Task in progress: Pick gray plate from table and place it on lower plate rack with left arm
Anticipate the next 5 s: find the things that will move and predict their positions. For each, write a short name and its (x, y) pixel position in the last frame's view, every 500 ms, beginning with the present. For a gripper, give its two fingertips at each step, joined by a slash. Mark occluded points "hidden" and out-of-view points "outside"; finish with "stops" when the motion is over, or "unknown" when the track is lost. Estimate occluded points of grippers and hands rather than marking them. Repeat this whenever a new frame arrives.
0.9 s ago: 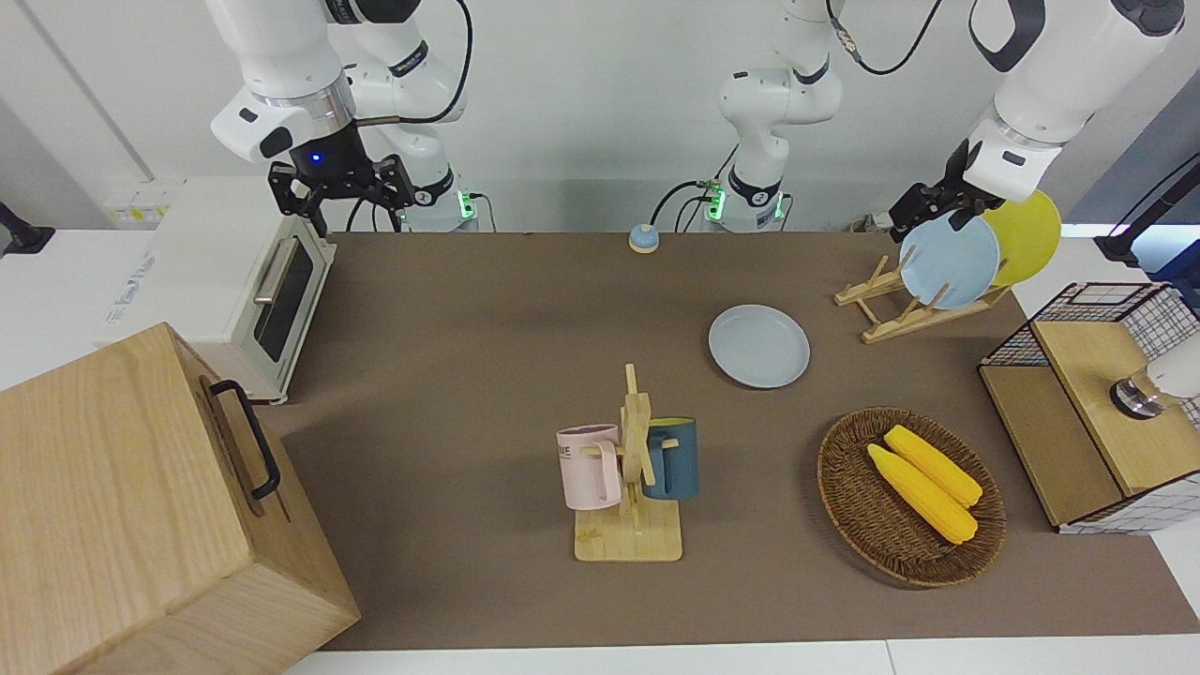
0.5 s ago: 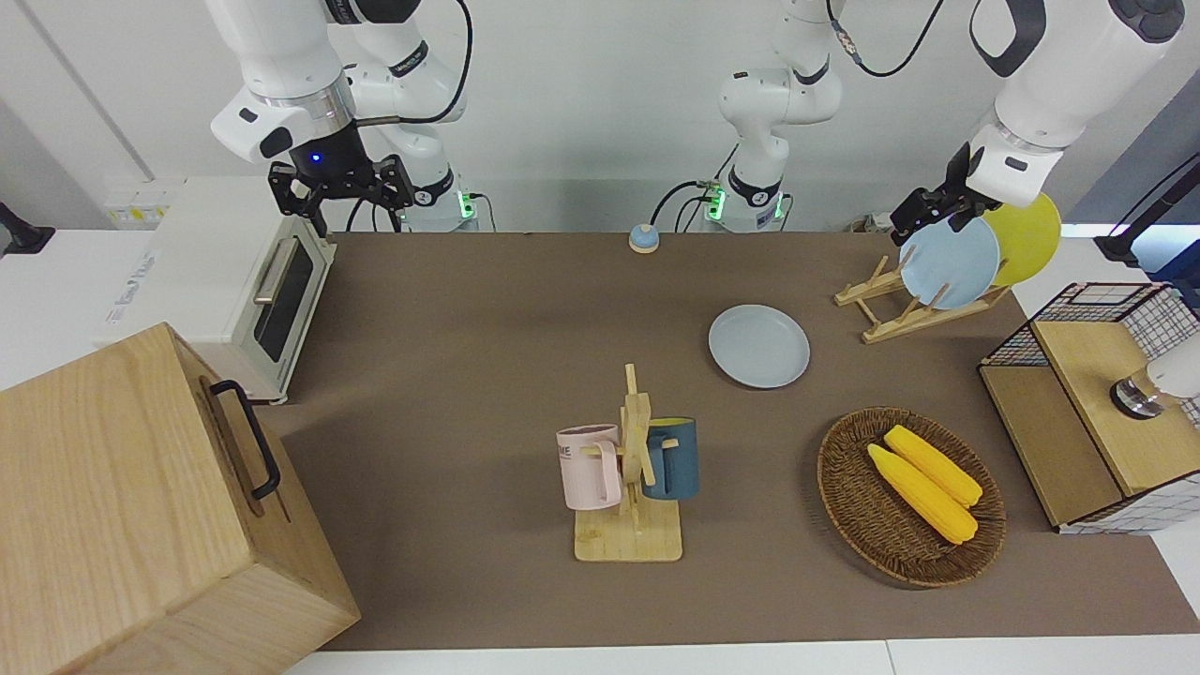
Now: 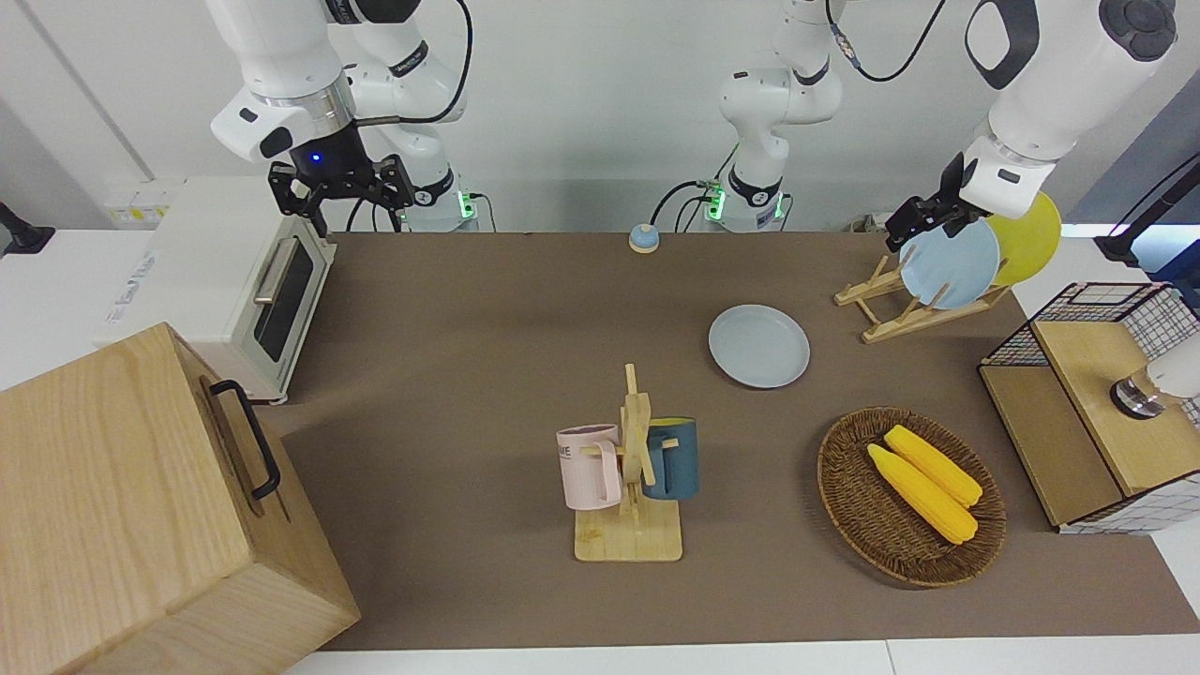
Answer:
gray plate: (759, 347) (759, 347) (759, 347) (759, 347) (759, 347) (759, 347) (759, 347) (759, 347) (757, 347) (761, 345) (796, 328)
robot's left gripper: (893, 246)/(946, 232) (876, 266)/(927, 252) (837, 299)/(884, 287) (811, 321)/(854, 310) (784, 323)/(825, 312) (774, 334)/(813, 322) (780, 336)/(805, 328) (792, 332)/(795, 331) (793, 332)/(794, 331) (798, 330)/(798, 330) (838, 307)/(839, 307)

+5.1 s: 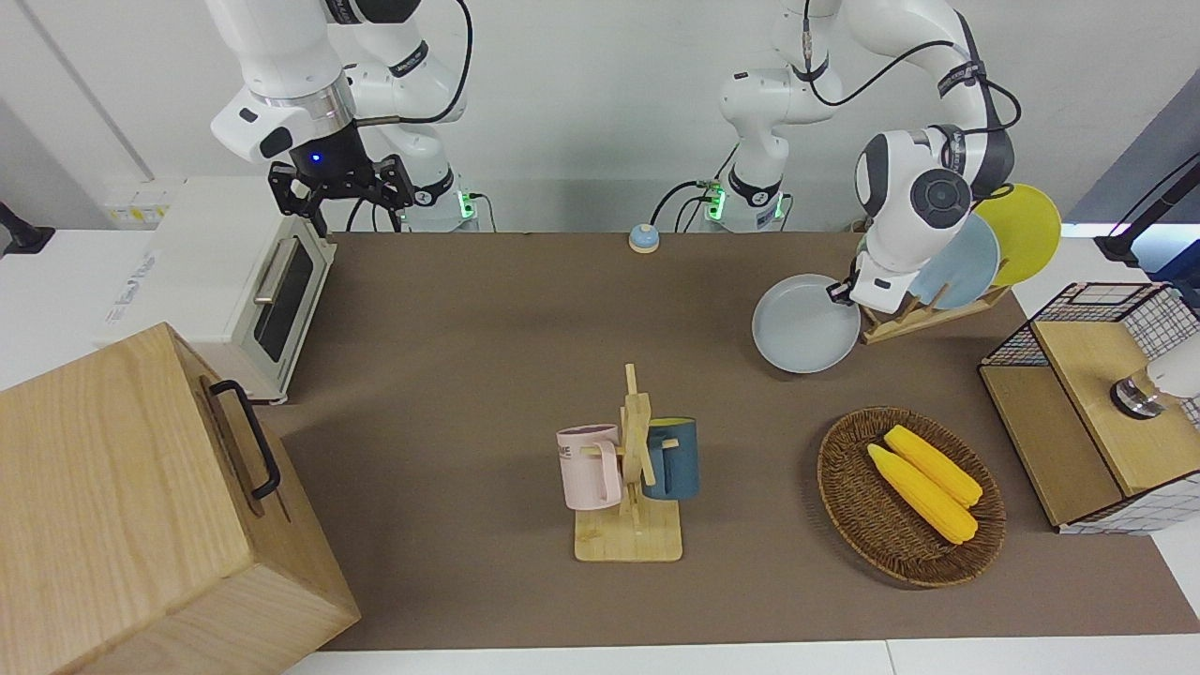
gray plate: (806, 323) (865, 291) (896, 276) (904, 269) (900, 272) (894, 278) stops
robot's left gripper: (851, 298)/(851, 298) (910, 259)/(911, 259) (940, 242)/(941, 242) (951, 231)/(951, 231) (938, 239)/(939, 238) (930, 243)/(933, 241) (905, 261)/(942, 241) (859, 271)/(907, 244) (846, 278)/(892, 256) (895, 252)/(942, 235) (922, 212)/(978, 207)

